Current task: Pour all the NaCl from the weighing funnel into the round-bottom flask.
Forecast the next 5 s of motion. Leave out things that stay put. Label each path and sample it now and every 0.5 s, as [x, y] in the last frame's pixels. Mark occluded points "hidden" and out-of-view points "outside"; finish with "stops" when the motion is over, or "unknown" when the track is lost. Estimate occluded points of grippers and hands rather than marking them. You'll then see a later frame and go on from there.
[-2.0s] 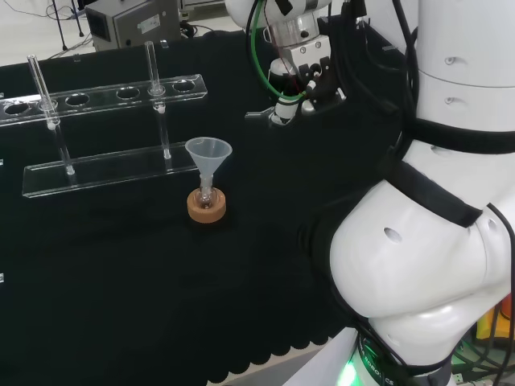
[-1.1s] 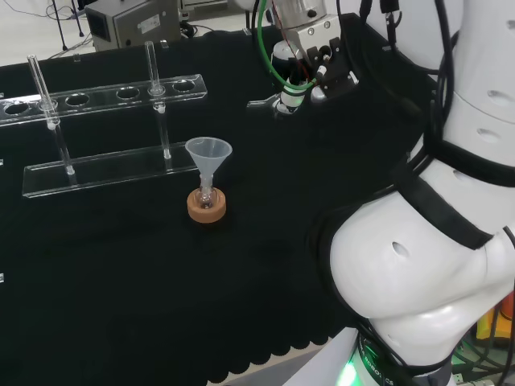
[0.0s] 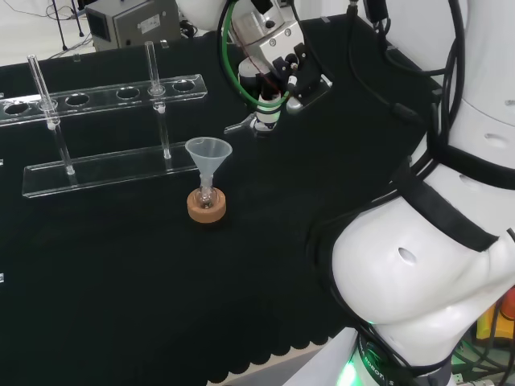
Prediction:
glass weighing funnel: [248, 124] [247, 124] [246, 125] [243, 126] [239, 127] [240, 127] [240, 129] [239, 131] [237, 133] [235, 134] [233, 135]
robot's hand: [265, 128] [261, 130] [263, 130] [256, 131] [255, 130] [259, 128] [256, 129] stops

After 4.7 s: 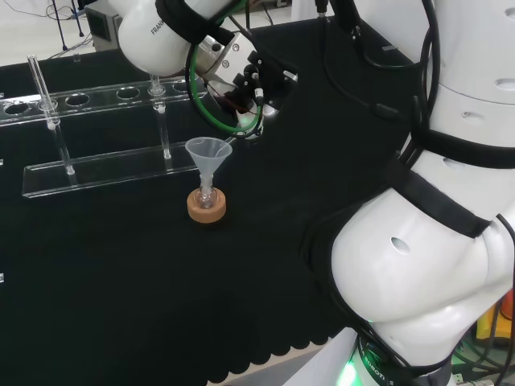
robot's hand: [255, 130] [255, 129] [252, 127] [252, 128] [250, 127] [249, 127] [248, 125] [247, 123] stops

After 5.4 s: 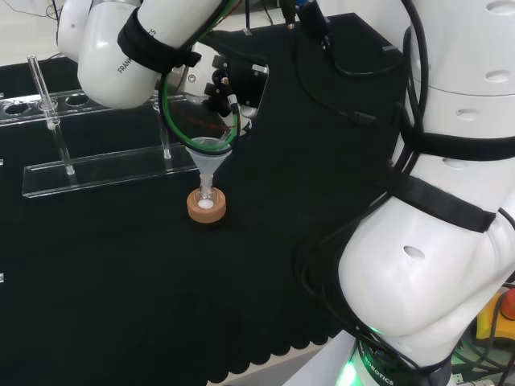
glass weighing funnel: [224, 137] [224, 138] [223, 138] [221, 139] [220, 139] [220, 137] [220, 133] [221, 130] [224, 128] [229, 125] [233, 123]

